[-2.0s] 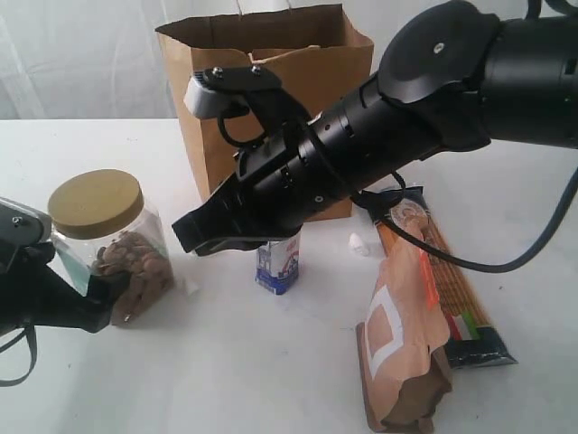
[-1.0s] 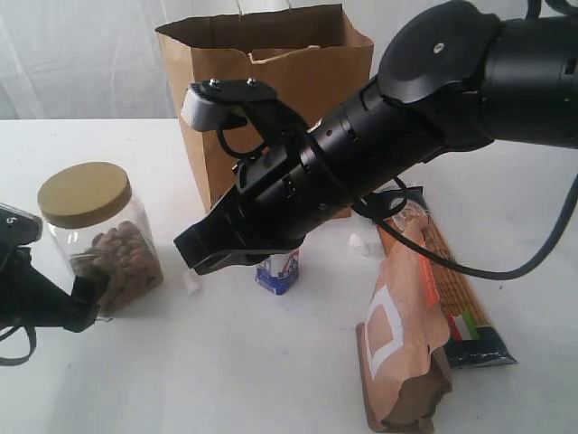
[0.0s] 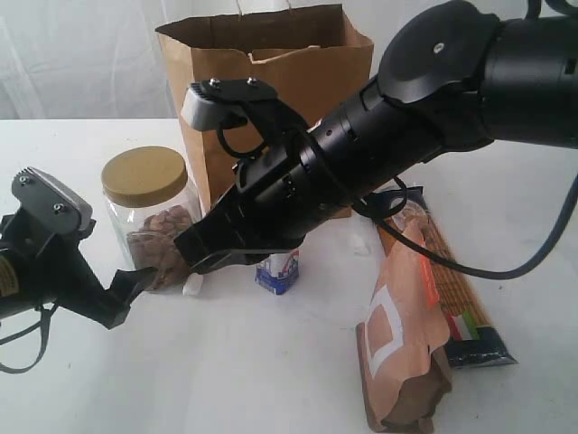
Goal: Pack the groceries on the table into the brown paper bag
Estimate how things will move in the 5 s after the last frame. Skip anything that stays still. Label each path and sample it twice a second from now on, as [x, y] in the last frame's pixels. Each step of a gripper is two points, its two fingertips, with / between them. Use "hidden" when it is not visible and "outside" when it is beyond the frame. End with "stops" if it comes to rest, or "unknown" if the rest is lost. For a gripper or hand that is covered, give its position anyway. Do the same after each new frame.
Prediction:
clear nut jar with gold lid: [154, 218] [154, 218] [157, 218] [162, 217] [165, 216] [166, 215] [162, 208] [159, 205] [161, 189] [154, 196] [131, 217]
robot's left gripper: [137, 184]/[202, 230] [117, 176]/[154, 230] [117, 165]/[156, 208] [142, 183]/[178, 235] [166, 184]/[194, 240] [190, 181]/[230, 231] [171, 167]/[226, 198] [177, 176]/[226, 200] [172, 163]/[222, 189] [161, 161]/[213, 190] [135, 162]/[187, 192]
robot's right gripper: [201, 260]/[201, 260] [200, 272]/[200, 272] [200, 272]/[200, 272] [201, 257]/[201, 257] [206, 256]/[206, 256] [212, 252]/[212, 252] [212, 254]/[212, 254] [212, 258]/[212, 258] [213, 271]/[213, 271] [213, 271]/[213, 271] [214, 259]/[214, 259]

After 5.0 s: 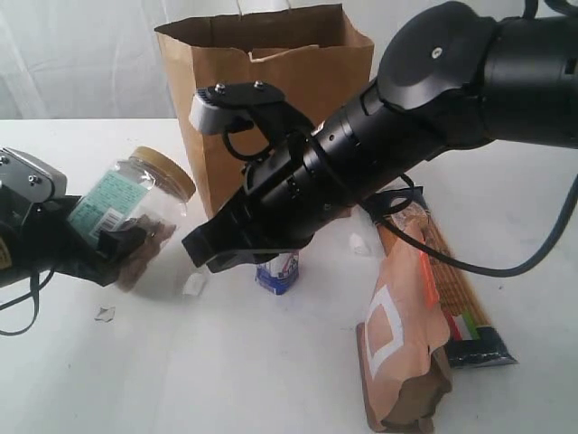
clear nut jar with gold lid: [131, 217] [120, 174] hidden hidden hidden hidden [237, 2] [250, 6] [258, 9] [258, 9] hidden
robot's left gripper: [135, 162]/[187, 192] [117, 124]/[174, 147] outside outside outside outside outside outside outside outside outside
robot's right gripper: [214, 259]/[214, 259] [217, 259]/[217, 259] [218, 264]/[219, 264] [218, 264]/[219, 264] [218, 264]/[219, 264] [220, 264]/[221, 264] [223, 265]/[223, 265] stops

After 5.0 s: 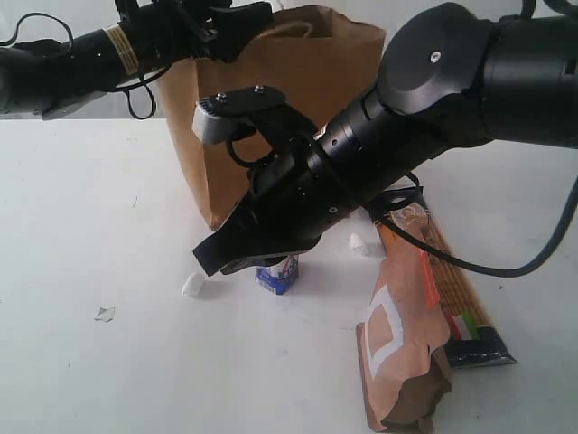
brown pouch with white label: [404, 333] [404, 333] [404, 333] [404, 333] [404, 333] [404, 333] [403, 334] [400, 338] [398, 330] [391, 173] [363, 43]
robot's left gripper: outside outside outside outside outside outside outside outside outside outside [6, 252]/[9, 252]
robot's right gripper: [225, 261]/[225, 261] [225, 261]/[225, 261] [225, 261]/[225, 261] [251, 255]/[251, 255] [434, 218]/[435, 218] [432, 246]/[481, 227] [373, 297]/[467, 267] [367, 346]/[451, 311] [370, 362]/[424, 339] [378, 292]/[430, 266] outside

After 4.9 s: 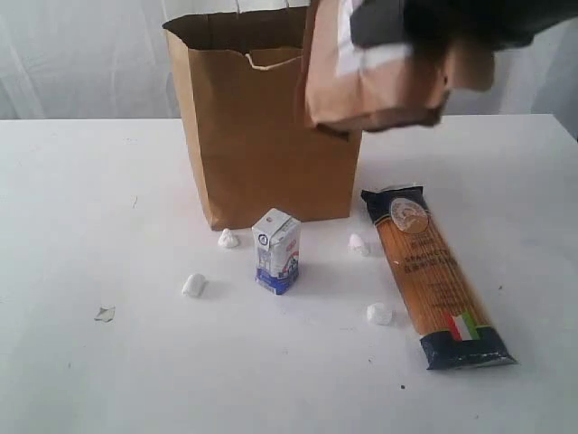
brown pouch with white label: [387, 58] [300, 2] [298, 4] [294, 2] [288, 11] [285, 22] [303, 31] [306, 38] [279, 41] [266, 47] [267, 49]
robot's left gripper: outside/[3, 251] [19, 255]/[22, 254] [33, 254]/[36, 253] [44, 256]/[47, 256] [46, 257]/[49, 256] [46, 257]/[49, 256] [49, 261]/[52, 261] [50, 261]/[53, 261] [55, 271]/[58, 270] [58, 274]/[61, 274] [60, 274]/[63, 274]
robot's right gripper: [359, 33]/[421, 37] outside outside outside outside outside outside outside [262, 8]/[304, 19] [246, 19]/[290, 25] [247, 20]/[291, 23]

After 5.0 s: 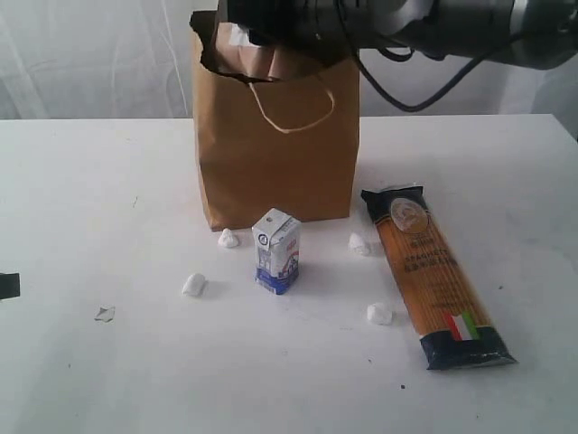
spaghetti packet: [434, 277] [434, 277] [434, 277] [434, 277] [434, 277] [434, 277] [434, 277] [434, 277] [434, 274] [458, 257] [500, 165]
robot's left gripper: [60, 274]/[63, 274] [62, 275]/[65, 274] [66, 270]/[69, 270] [13, 229]/[16, 227] outside outside outside outside outside stops
robot's right gripper: [247, 20]/[291, 23] outside outside [341, 16]/[342, 15] [534, 22]/[534, 22] [508, 191]/[514, 189] [480, 203]/[491, 201] [426, 244]/[485, 227] [400, 271]/[460, 264] [437, 267]/[458, 265] [497, 179]/[512, 191]

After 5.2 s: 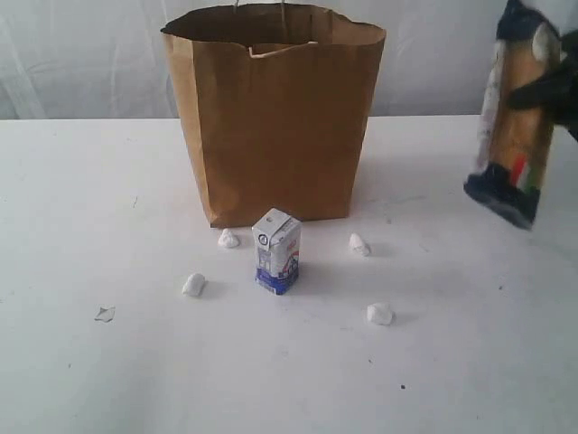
spaghetti packet: [517, 110] [443, 4] [410, 3] [383, 2] [364, 1] stops
robot's right gripper: [513, 100]/[524, 117] outside outside outside outside outside outside outside outside outside outside

